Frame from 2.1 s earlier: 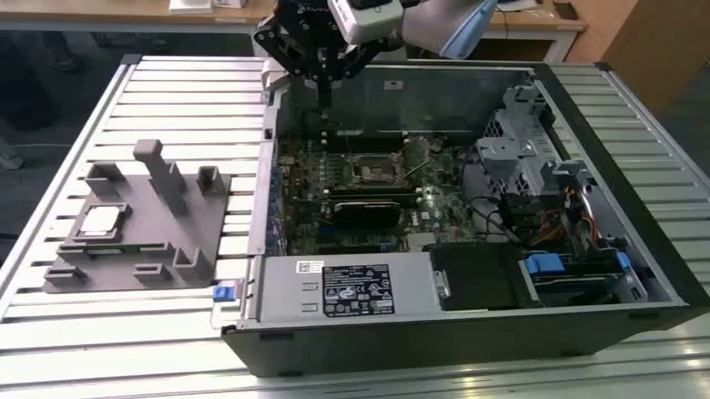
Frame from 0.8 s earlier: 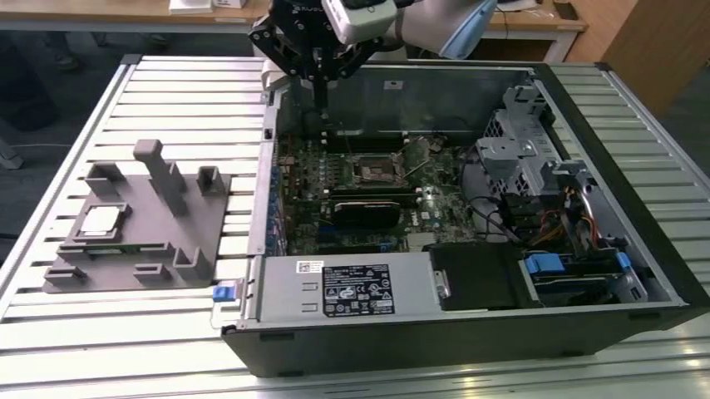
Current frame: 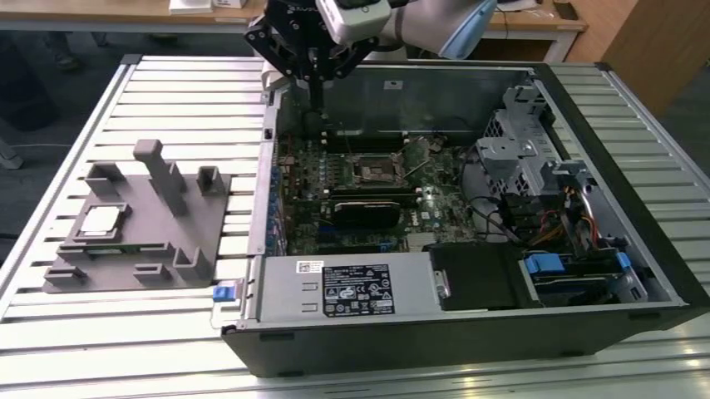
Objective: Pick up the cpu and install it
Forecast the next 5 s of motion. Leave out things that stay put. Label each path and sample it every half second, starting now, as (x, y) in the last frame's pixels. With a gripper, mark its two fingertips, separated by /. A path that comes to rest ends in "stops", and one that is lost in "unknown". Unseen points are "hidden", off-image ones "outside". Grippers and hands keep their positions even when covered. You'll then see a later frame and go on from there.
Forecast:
gripper: (319, 118)/(318, 118) (316, 118)/(316, 118) (314, 118)/(313, 118) (312, 118)/(311, 118) (309, 119)/(309, 119) (307, 119)/(307, 119) (305, 119)/(305, 119) (302, 119)/(302, 119) (300, 119)/(299, 119) stops

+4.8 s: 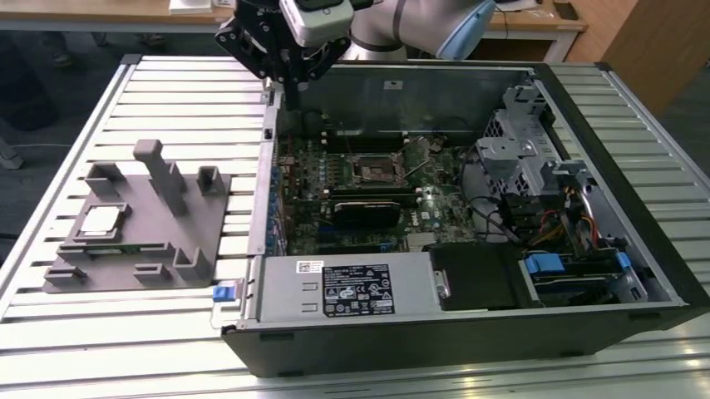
gripper: (296, 120)/(296, 120) (294, 120)/(294, 120) (292, 120)/(291, 120) (290, 120)/(289, 120) (288, 120)/(287, 120) (286, 121)/(285, 121) (284, 121)/(283, 121) (282, 121)/(281, 121) (279, 122)/(279, 122) stops

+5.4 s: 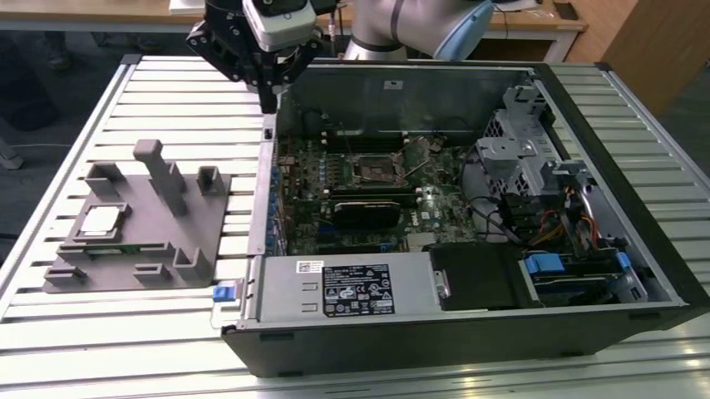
gripper: (274, 123)/(273, 123) (271, 123)/(270, 123) (265, 123)/(265, 123) (259, 124)/(259, 124) (253, 124)/(253, 124) (248, 124)/(247, 124) (243, 125)/(242, 125) (238, 125)/(237, 125) (232, 125)/(232, 125) (228, 126)/(228, 126) (224, 126)/(224, 126)

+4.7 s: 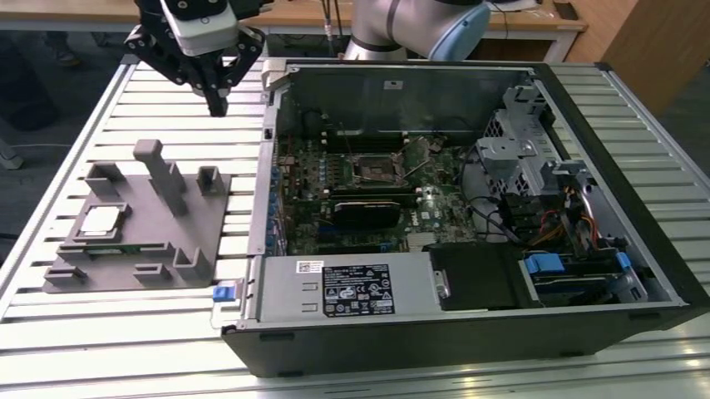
gripper: (227, 126)/(226, 126) (223, 126)/(222, 126) (218, 127)/(218, 127) (214, 127)/(213, 127) (208, 127)/(208, 127) (203, 128)/(203, 128) (199, 128)/(199, 128) (195, 129)/(195, 129) (191, 129)/(191, 129) (187, 129)/(187, 129) (183, 130)/(183, 130)

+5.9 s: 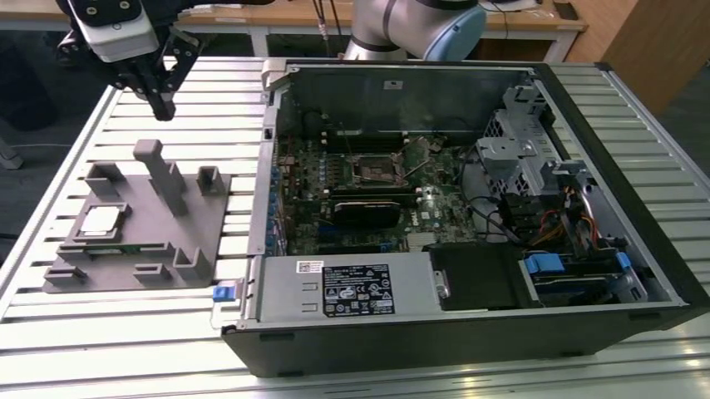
gripper: (175, 130)/(175, 130) (170, 131)/(170, 131) (165, 131)/(165, 131) (161, 131)/(160, 131) (157, 132)/(156, 132) (152, 132)/(152, 132) (148, 133)/(148, 132) (144, 133)/(143, 133) (140, 133)/(139, 133) (136, 134)/(135, 134) (131, 134)/(131, 134)

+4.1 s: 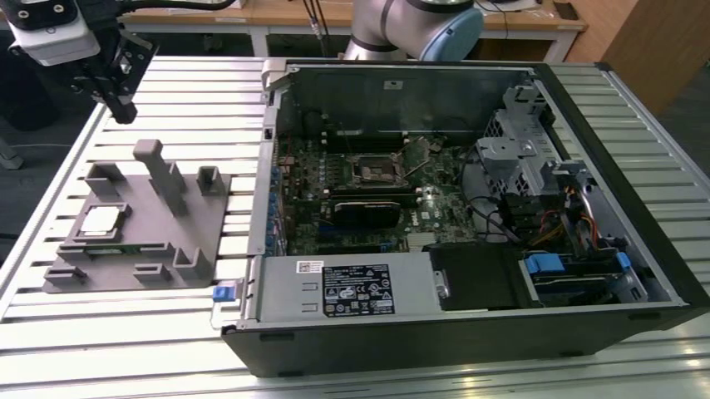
gripper: (139, 133)/(139, 133) (135, 134)/(134, 134) (130, 134)/(130, 134) (126, 135)/(125, 135) (122, 135)/(121, 135) (117, 135)/(116, 135) (113, 136)/(112, 136) (108, 136)/(108, 136) (102, 137)/(102, 137) (93, 137)/(93, 137) (83, 138)/(83, 138)

